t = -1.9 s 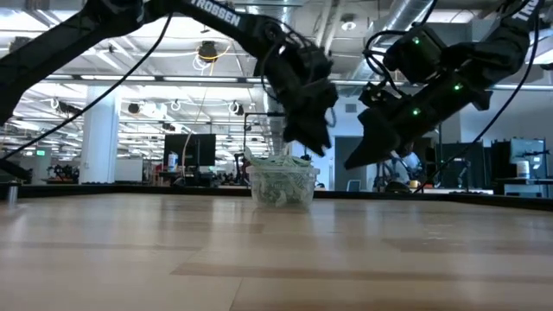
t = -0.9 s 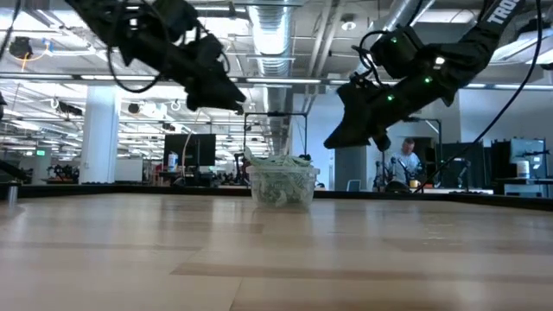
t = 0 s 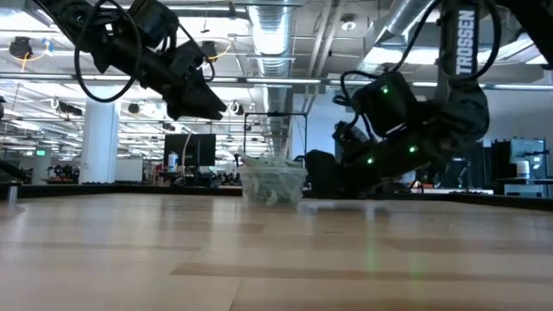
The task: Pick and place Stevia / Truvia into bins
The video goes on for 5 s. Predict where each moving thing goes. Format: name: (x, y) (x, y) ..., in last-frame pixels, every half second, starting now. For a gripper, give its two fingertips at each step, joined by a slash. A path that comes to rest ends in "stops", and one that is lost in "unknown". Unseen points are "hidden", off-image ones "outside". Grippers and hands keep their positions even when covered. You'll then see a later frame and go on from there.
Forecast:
clear plastic tub of packets: (272, 187) (267, 187) (252, 186) stops
pale green sweetener packet: hidden (295, 197) (295, 197) (295, 197) (295, 197) (295, 197) (295, 197) (295, 197) (295, 197) (296, 194) (288, 171)
robot's right gripper: (309, 196)/(317, 197) (301, 184)/(308, 185) (290, 183)/(297, 184) (287, 186)/(295, 189) (289, 192)/(298, 194) (292, 194)/(300, 196) (291, 194)/(299, 196) (290, 195)/(299, 198) (291, 199)/(299, 201) (296, 198)/(296, 199) (290, 174)/(290, 174)

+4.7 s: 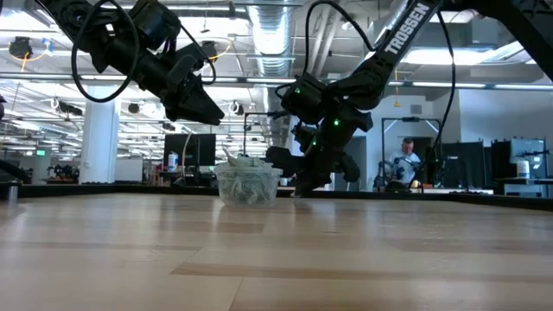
pale green sweetener packet: (296, 193) (283, 157) (270, 121) (267, 124) (266, 136) (265, 149) (264, 152) (263, 152) (262, 153) stops
robot's right gripper: (297, 194)/(297, 194) (292, 160)/(292, 160) (280, 124)/(280, 124) (277, 139)/(277, 139) (277, 157)/(277, 157) (271, 155)/(272, 156) (272, 158)/(274, 159) (266, 143)/(268, 144) (267, 146)/(269, 146) (266, 143)/(270, 145) (299, 96)/(300, 97)

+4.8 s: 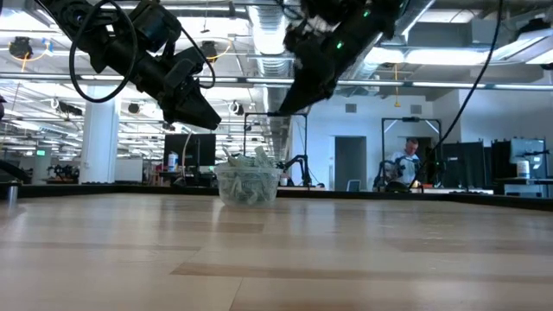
robot's left gripper: (218, 127)/(221, 122) (218, 126)/(221, 121) (224, 71)/(226, 62) outside outside outside outside (143, 18)/(137, 2) (153, 56)/(151, 43) (154, 99)/(154, 89) (154, 99)/(154, 89)
robot's right gripper: (280, 115)/(283, 116) (321, 87)/(321, 87) (355, 10)/(355, 10) outside outside outside outside outside (433, 37)/(433, 37) (427, 85)/(427, 85) (427, 86)/(427, 86)

